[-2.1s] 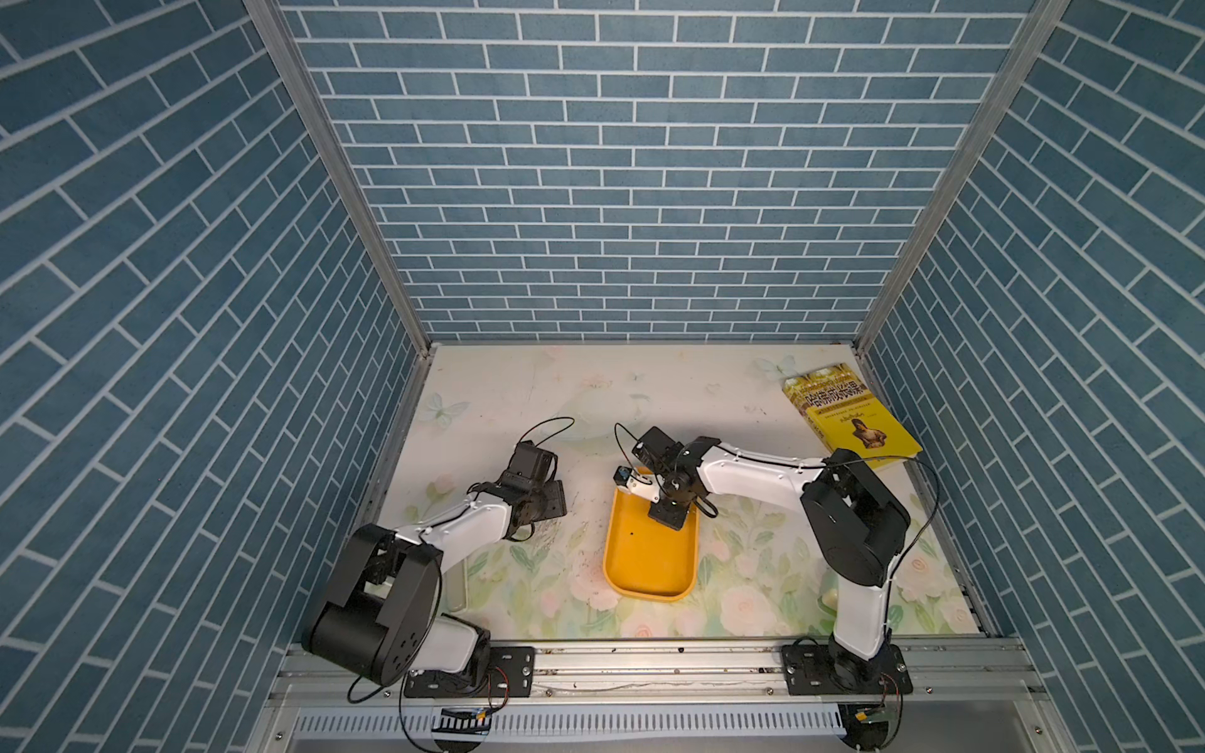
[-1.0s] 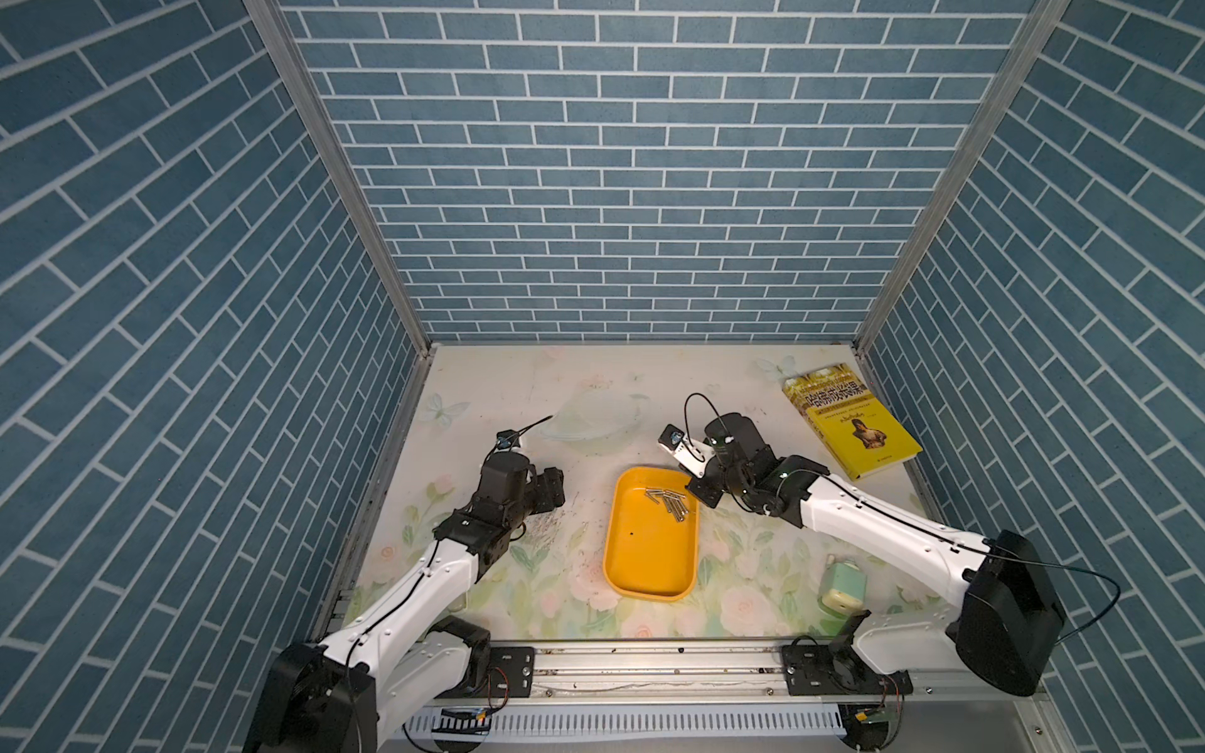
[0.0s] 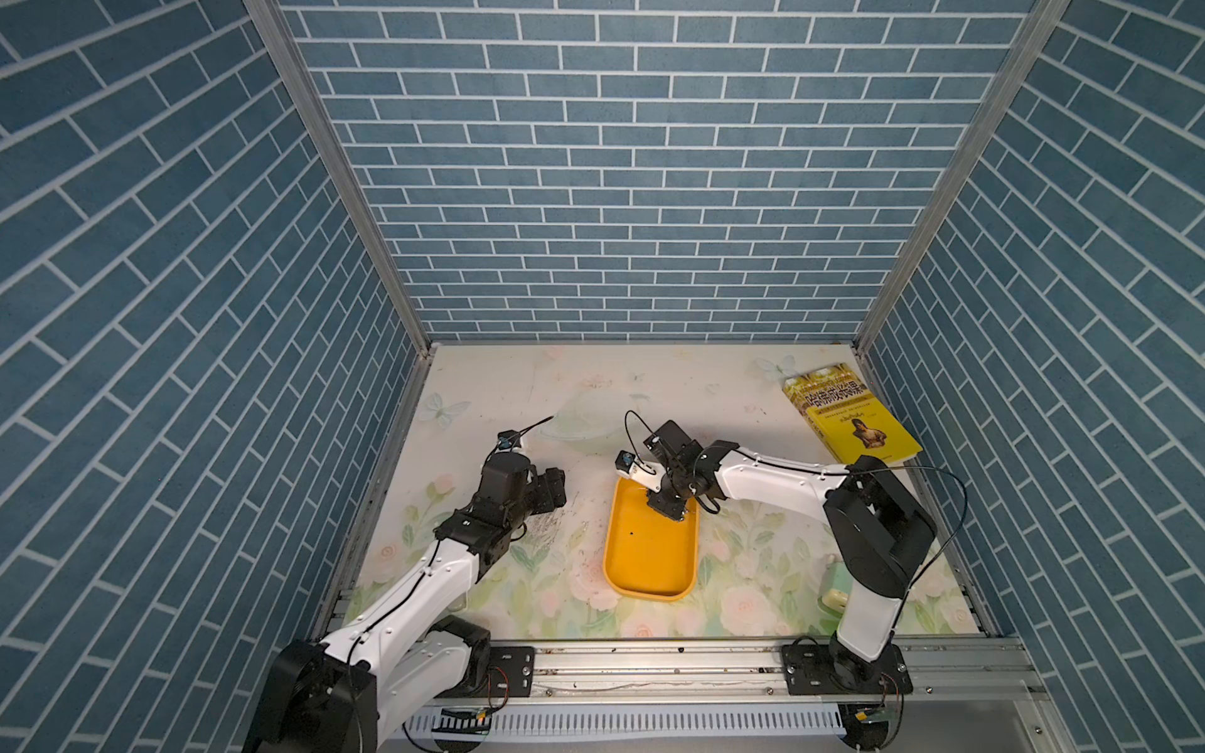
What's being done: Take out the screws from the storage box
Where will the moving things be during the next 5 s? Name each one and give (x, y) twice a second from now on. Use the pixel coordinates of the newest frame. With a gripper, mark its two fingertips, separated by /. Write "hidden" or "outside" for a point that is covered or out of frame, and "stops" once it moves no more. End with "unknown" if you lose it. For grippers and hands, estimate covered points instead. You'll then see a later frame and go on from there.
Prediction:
robot's right gripper: (651, 501)/(654, 495) (652, 504)/(654, 499) (649, 502)/(650, 501) (646, 479)/(646, 478) (651, 491)/(653, 486) (650, 505)/(653, 498) (644, 506)/(646, 498) (633, 518)/(635, 506) (624, 520)/(628, 507) (617, 513)/(623, 499) (629, 510)/(636, 497)

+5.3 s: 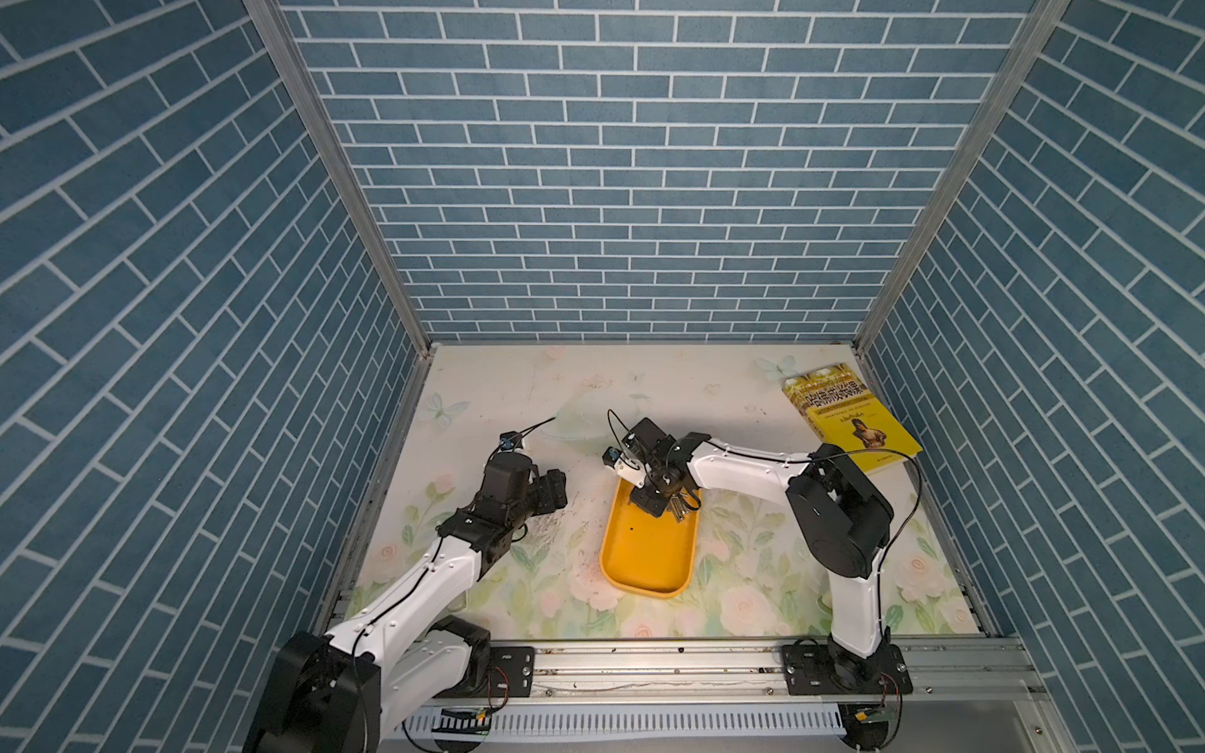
robot's right gripper: (639, 504)/(646, 492) (623, 515)/(642, 477) (619, 522)/(635, 482) (618, 516)/(633, 481) (617, 504)/(630, 477) (620, 499)/(629, 480) stops

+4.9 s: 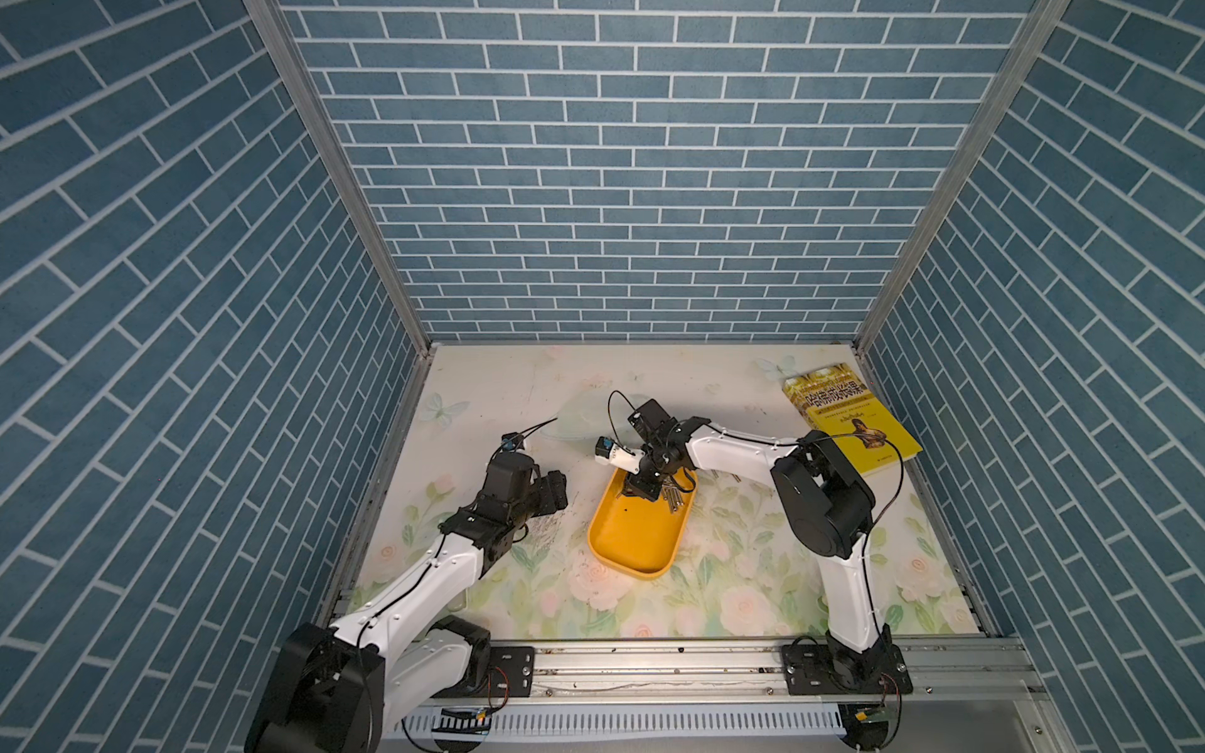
robot's left gripper: (529, 485)/(565, 479) (529, 485)/(565, 479) (529, 485)/(565, 479) (529, 485)/(565, 479) (529, 485)/(565, 479) (528, 485)/(566, 478) (553, 487)/(587, 485) (576, 489)/(607, 489) (582, 516)/(611, 517) (590, 532)/(616, 535) (603, 541)/(628, 547)
robot's right gripper: (624, 495)/(627, 488) (634, 498)/(635, 494) (638, 482)/(639, 479) (639, 495)/(644, 484) (641, 492)/(646, 483) (643, 488)/(644, 487) (647, 467)/(648, 465) (694, 468)/(695, 467) (712, 474)/(713, 473) (709, 479)/(710, 478) (716, 487)/(717, 486)

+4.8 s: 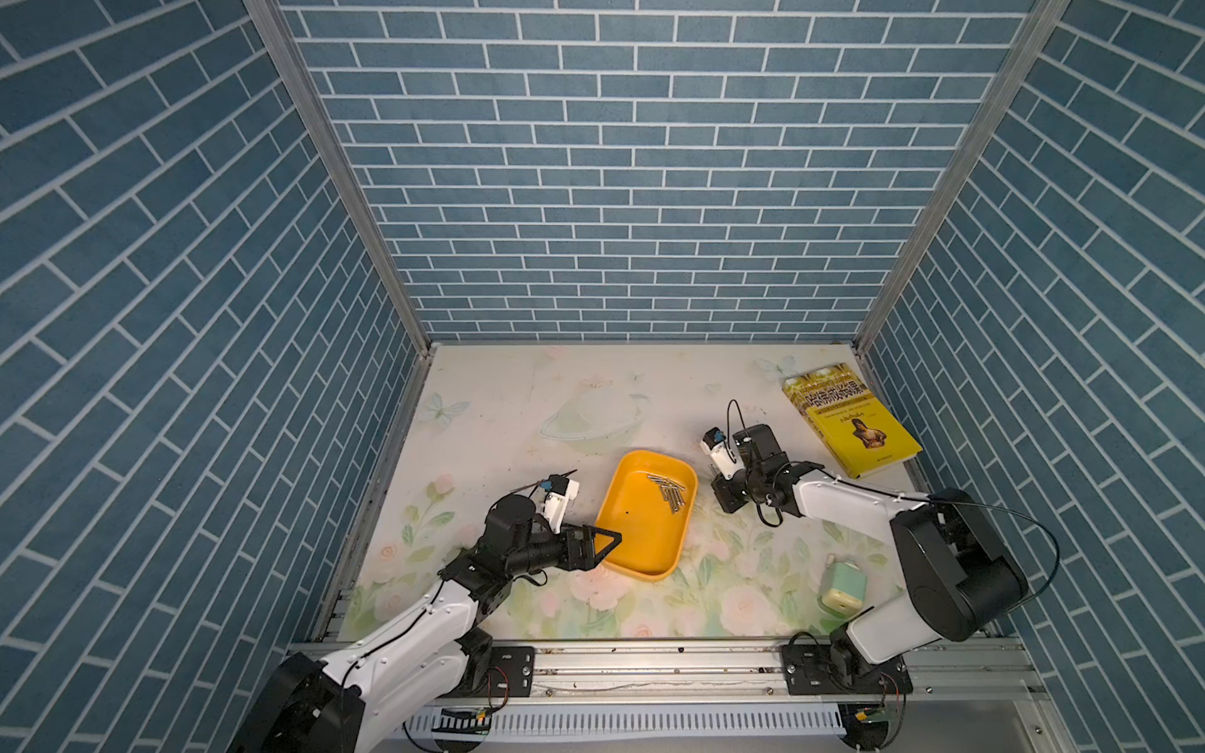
robot's left gripper: (595, 534)/(621, 539) (609, 550)/(634, 558) (593, 506)/(629, 514) (609, 472)/(647, 480) (643, 481)/(679, 493) (653, 488)/(675, 493) (655, 495)/(670, 498) stops
robot's right gripper: (714, 486)/(715, 485) (715, 481)/(716, 480) (710, 481)/(727, 472) (720, 443)/(761, 424) (735, 452)/(764, 441) (733, 454)/(757, 447) (732, 455)/(758, 446) (730, 457)/(755, 449) (726, 461)/(751, 452) stops

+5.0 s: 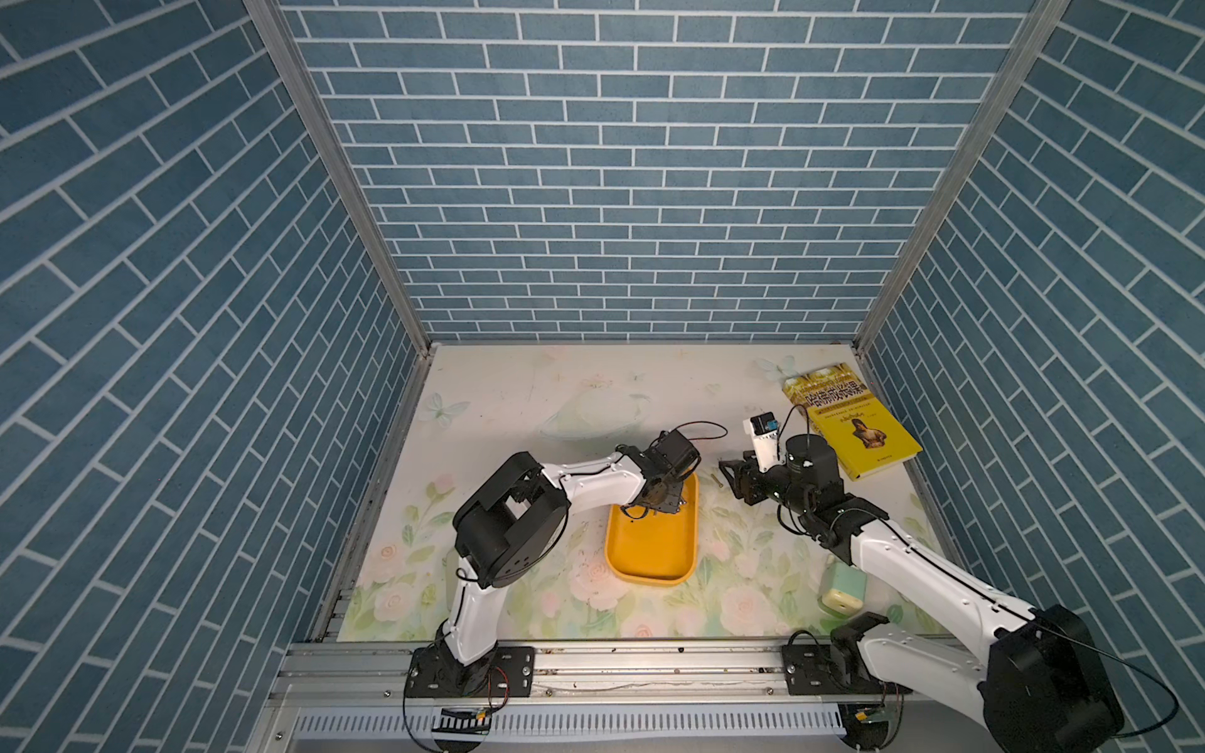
robot's left gripper: (653, 496)/(664, 499) (654, 494)/(659, 495) (649, 496)/(649, 496) (646, 486)/(654, 488) (658, 499)/(671, 503) (661, 498)/(672, 502) (653, 497)/(662, 501) (659, 500)/(660, 501) (662, 497)/(664, 498) (612, 465)/(614, 465) (552, 478)/(554, 478)
robot's right gripper: (720, 464)/(743, 456) (718, 465)/(740, 456) (716, 467)/(739, 458) (714, 466)/(737, 457) (713, 467)/(735, 458) (712, 469)/(734, 459) (712, 470)/(735, 460) (711, 468)/(734, 459) (715, 460)/(738, 451) (694, 471)/(714, 458) (652, 466)/(671, 453)

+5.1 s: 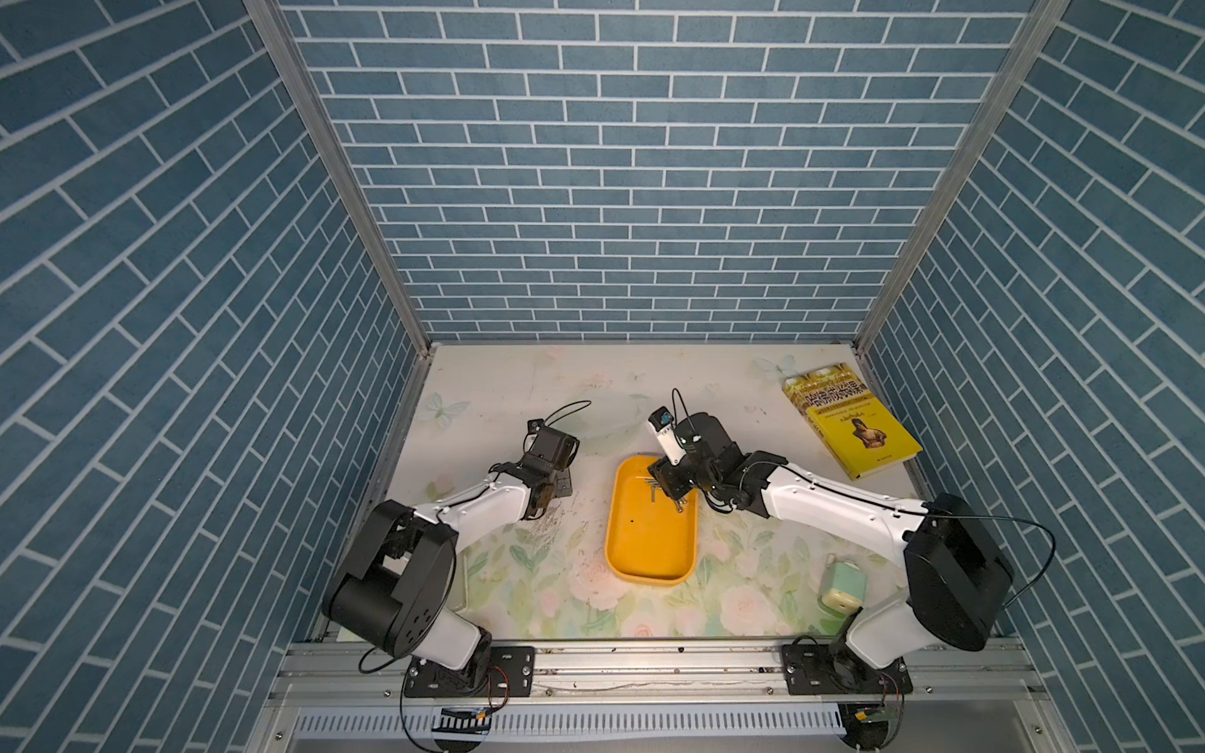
robot's left gripper: (546, 477)/(548, 477) (534, 485)/(536, 485) (533, 485)/(546, 482) (527, 484)/(552, 477) (522, 475)/(551, 466) (521, 475)/(553, 465) (512, 464)/(550, 453) (514, 459)/(550, 449) (565, 442)/(604, 441) (626, 474)/(659, 479) (639, 489)/(671, 491)
robot's right gripper: (649, 470)/(668, 456) (640, 475)/(659, 463) (640, 484)/(658, 474) (637, 491)/(653, 482) (638, 501)/(653, 492) (641, 495)/(642, 494) (635, 483)/(636, 482) (659, 450)/(660, 449) (727, 456)/(728, 456) (734, 469)/(735, 469) (734, 469)/(736, 469)

